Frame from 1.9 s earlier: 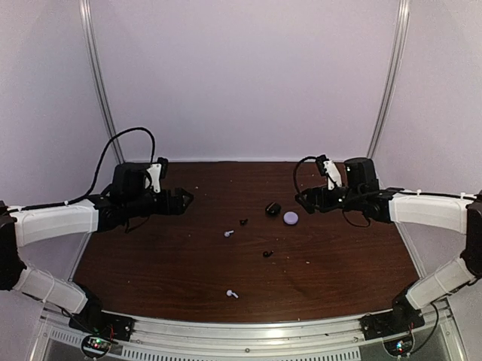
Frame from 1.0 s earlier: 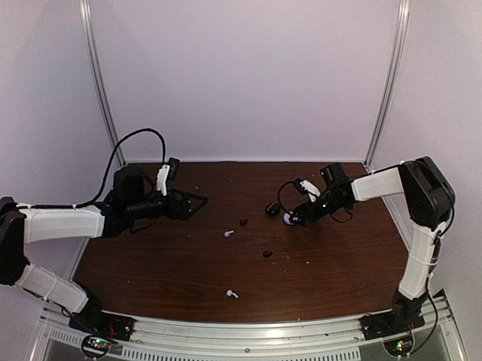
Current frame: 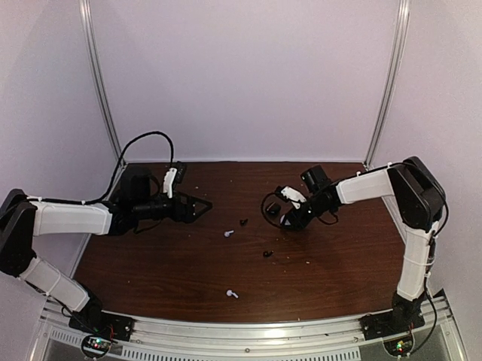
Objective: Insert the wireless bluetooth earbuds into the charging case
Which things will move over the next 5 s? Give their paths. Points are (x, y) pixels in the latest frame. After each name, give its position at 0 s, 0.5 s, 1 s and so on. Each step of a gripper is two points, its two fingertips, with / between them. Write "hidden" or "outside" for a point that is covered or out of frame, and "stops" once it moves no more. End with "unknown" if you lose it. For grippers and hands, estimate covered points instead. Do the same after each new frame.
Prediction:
lavender charging case: (288, 220) (288, 220) (274, 224) (270, 224) (269, 227) (267, 231) (267, 230) (261, 226) (252, 224) (247, 243) (256, 255)
robot's left gripper: (196, 200)/(211, 206) (194, 199)/(209, 204) (216, 208)/(225, 215) (236, 217)/(243, 226) (249, 217)/(255, 225) (260, 225)/(263, 231) (264, 228)/(266, 230) (260, 227)/(262, 230) (246, 221)/(247, 227) (244, 240)/(242, 248) (256, 253)/(254, 261)
robot's right gripper: (283, 226)/(291, 218) (283, 230)/(291, 219) (269, 232)/(278, 217) (264, 231)/(275, 214) (262, 234)/(273, 217) (259, 237)/(270, 219) (259, 237)/(271, 219) (258, 252)/(280, 217) (273, 249)/(294, 213) (268, 279)/(274, 242) (263, 281)/(266, 255)

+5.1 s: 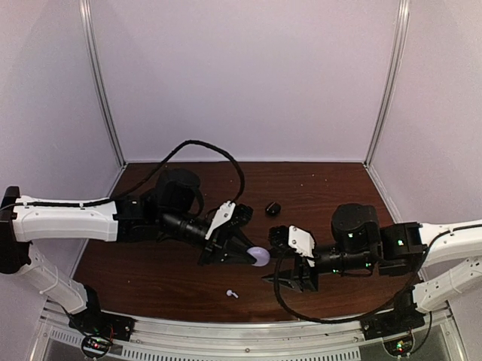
lavender charging case: (258, 256) (261, 258) (263, 259) (264, 258) (267, 252) (270, 248) (274, 248) (284, 246) stops
robot's left gripper: (257, 253)/(255, 261) (259, 255)/(257, 264) (261, 256)/(259, 264) (263, 255)/(261, 263) (261, 238)/(260, 257) (257, 225)/(258, 242) (241, 210)/(245, 224) (218, 259)/(222, 270) (214, 279)/(218, 291) (221, 288)/(223, 301) (229, 287)/(229, 300)
robot's right gripper: (263, 279)/(266, 257) (263, 273)/(265, 256) (262, 270)/(264, 260) (264, 269)/(265, 261) (267, 263)/(269, 255) (269, 262)/(270, 254) (276, 261)/(277, 253) (283, 257)/(285, 251) stops

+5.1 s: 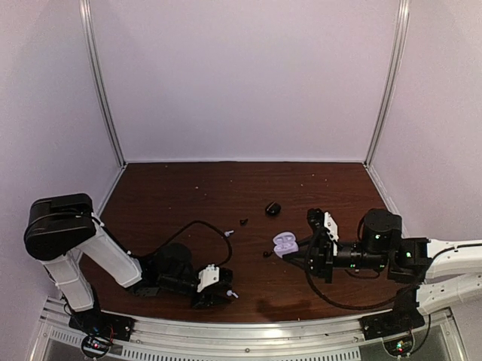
lavender earbud: (232, 293) (232, 286) (233, 270) (233, 267) (233, 268) (233, 269) (233, 269) (233, 269) (233, 269) (230, 263) (230, 257)
robot's left gripper: (230, 288)/(230, 301) (234, 290)/(234, 297) (230, 270)/(232, 275) (228, 265)/(234, 274) (224, 264)/(227, 275) (231, 266)/(231, 276) (235, 266)/(234, 275) (232, 266)/(232, 274) (231, 267)/(231, 274) (226, 265)/(226, 270) (230, 255)/(231, 260)

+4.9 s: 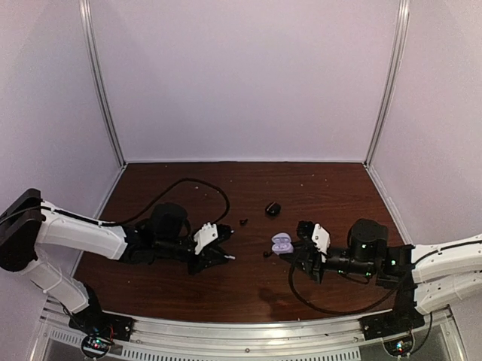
lavender charging case: (282, 244) (278, 246) (273, 255) (271, 258) (270, 262) (269, 265) stops
lavender earbud: (228, 257) (241, 253) (251, 258) (258, 261) hidden hidden hidden hidden hidden hidden hidden
robot's left gripper: (227, 256)/(227, 261) (238, 252)/(239, 258) (249, 255)/(250, 261) (254, 258)/(254, 264) (257, 262)/(257, 269) (258, 265)/(258, 272) (258, 266)/(258, 273) (260, 269)/(259, 276) (260, 270)/(259, 276) (261, 270)/(259, 279) (261, 266)/(259, 281)
robot's right gripper: (281, 254)/(283, 248) (277, 256)/(280, 249) (273, 265)/(275, 257) (270, 269)/(272, 261) (268, 273)/(269, 266) (268, 276)/(269, 269) (268, 276)/(268, 269) (268, 276)/(268, 269) stops

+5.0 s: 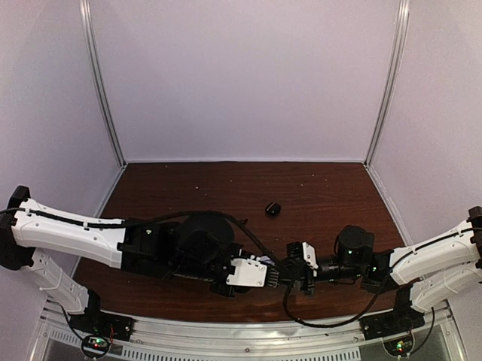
lavender charging case: (267, 267) (267, 267) (269, 261) (269, 261) (270, 262) (280, 251) (292, 241) (300, 238) (302, 236) stops
lavender earbud: hidden hidden (264, 265) (264, 265) (264, 265) (274, 253) (287, 243) (295, 240) (296, 238) stops
robot's left gripper: (261, 266)/(259, 281) (258, 254)/(257, 272) (245, 251)/(247, 269) (252, 248)/(255, 268) (255, 248)/(258, 267) (242, 232)/(250, 262) (208, 208)/(223, 222) (214, 230)/(227, 241) (218, 233)/(228, 242) (225, 231)/(233, 238) (225, 232)/(232, 239)
robot's right gripper: (266, 279)/(266, 272) (265, 278)/(265, 271) (268, 272)/(268, 265) (268, 273)/(268, 265) (268, 274)/(268, 266) (272, 270)/(272, 262) (292, 250)/(293, 243) (297, 249)/(298, 243) (298, 247)/(300, 240) stops

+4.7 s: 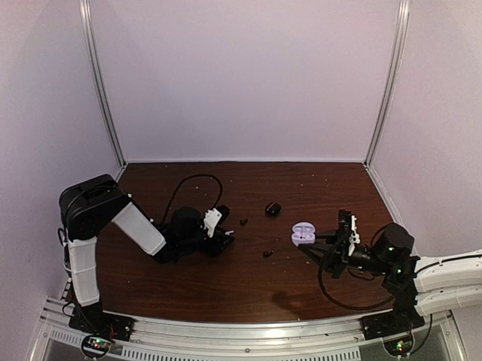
lavender charging case: (304, 234) (303, 235) (302, 235) (296, 239) (288, 244) (277, 247) (265, 250) (261, 252) (269, 248) (285, 238) (296, 230)
lavender earbud: (298, 236) (297, 237) (296, 237) (290, 241) (283, 246) (272, 249) (260, 252) (256, 254) (265, 250) (281, 240) (291, 232)
lavender earbud: (228, 233) (228, 233) (228, 233) (230, 236) (233, 239) (239, 243) (247, 248) (256, 273) (266, 304) (268, 313) (267, 312)
robot's left gripper: (225, 232)/(233, 239) (224, 231)/(230, 236) (226, 232)/(229, 235) (222, 226)/(225, 229) (231, 238)/(233, 242) (235, 238)/(236, 242) (244, 244)/(245, 249) (248, 255)/(248, 259) (250, 252)/(252, 258) (238, 274)/(240, 291) (258, 297)/(256, 316)
robot's right gripper: (299, 244)/(301, 238) (299, 245)/(301, 238) (299, 245)/(301, 239) (294, 251)/(295, 245) (288, 257)/(290, 250) (274, 257)/(277, 250) (266, 261)/(268, 254) (261, 262)/(263, 256) (259, 264)/(261, 257) (282, 250)/(286, 244) (293, 240)/(297, 235)

